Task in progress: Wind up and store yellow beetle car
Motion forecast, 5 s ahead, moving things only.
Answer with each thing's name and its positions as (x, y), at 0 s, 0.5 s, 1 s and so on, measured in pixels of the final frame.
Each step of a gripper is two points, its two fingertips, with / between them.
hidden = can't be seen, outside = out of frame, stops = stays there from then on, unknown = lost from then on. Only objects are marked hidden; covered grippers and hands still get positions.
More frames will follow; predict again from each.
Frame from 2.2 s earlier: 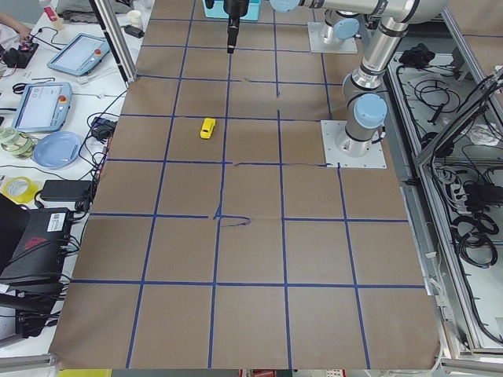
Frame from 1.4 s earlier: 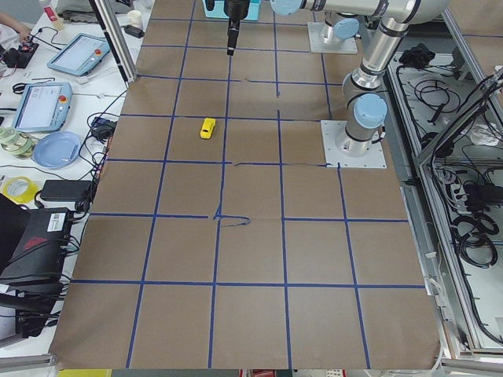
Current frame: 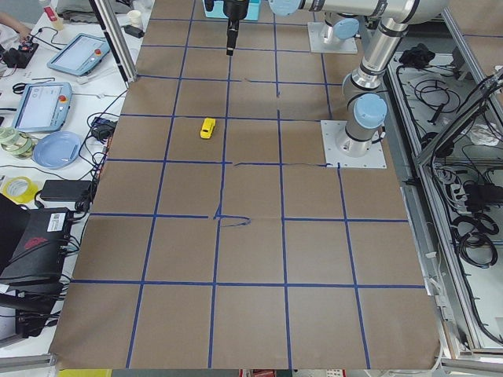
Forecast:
robot's left gripper: (230, 56)/(231, 40) (229, 57)/(230, 42) (229, 58)/(230, 42) (229, 57)/(230, 42) (229, 58)/(230, 42) (228, 58)/(233, 43) (220, 70)/(236, 59) (207, 87)/(228, 83) (201, 102)/(221, 103) (199, 112)/(218, 114) (200, 119)/(218, 120)

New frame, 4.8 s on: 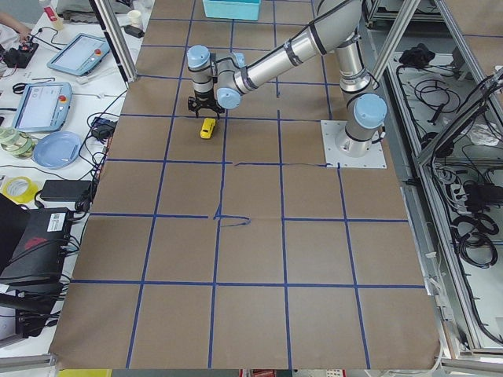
robot's left gripper: (199, 117)/(218, 118) (200, 121)/(218, 121) (200, 122)/(218, 122) (201, 123)/(218, 123) (202, 124)/(217, 124) (202, 124)/(216, 125) (203, 125)/(214, 126) (203, 131)/(213, 132) (202, 138)/(212, 138) (202, 145)/(212, 145) (200, 148)/(214, 147)

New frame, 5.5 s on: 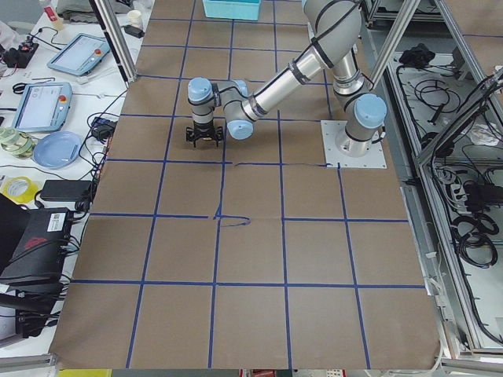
robot's left gripper: (196, 146)/(217, 146) (197, 130)/(217, 128) (199, 94)/(220, 88) (206, 63)/(225, 53) (220, 61)/(230, 47) stops
robot's right gripper: outside outside outside outside outside outside (220, 14)/(206, 9) (219, 33)/(204, 28) (222, 41)/(206, 40) (222, 43)/(206, 44) (222, 44)/(207, 45)

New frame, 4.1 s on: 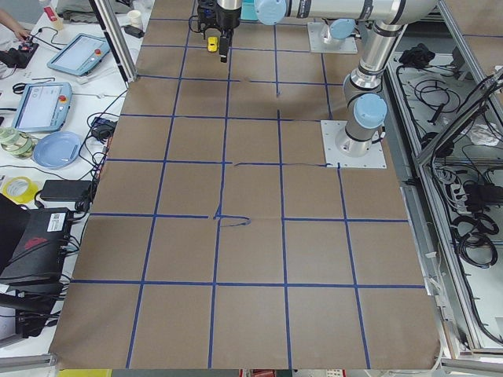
robot's right gripper: (222, 41)/(206, 41) (222, 43)/(206, 44) (222, 44)/(207, 45) (217, 42)/(209, 42) (215, 21)/(207, 20) outside outside outside (240, 2)/(233, 2) stops

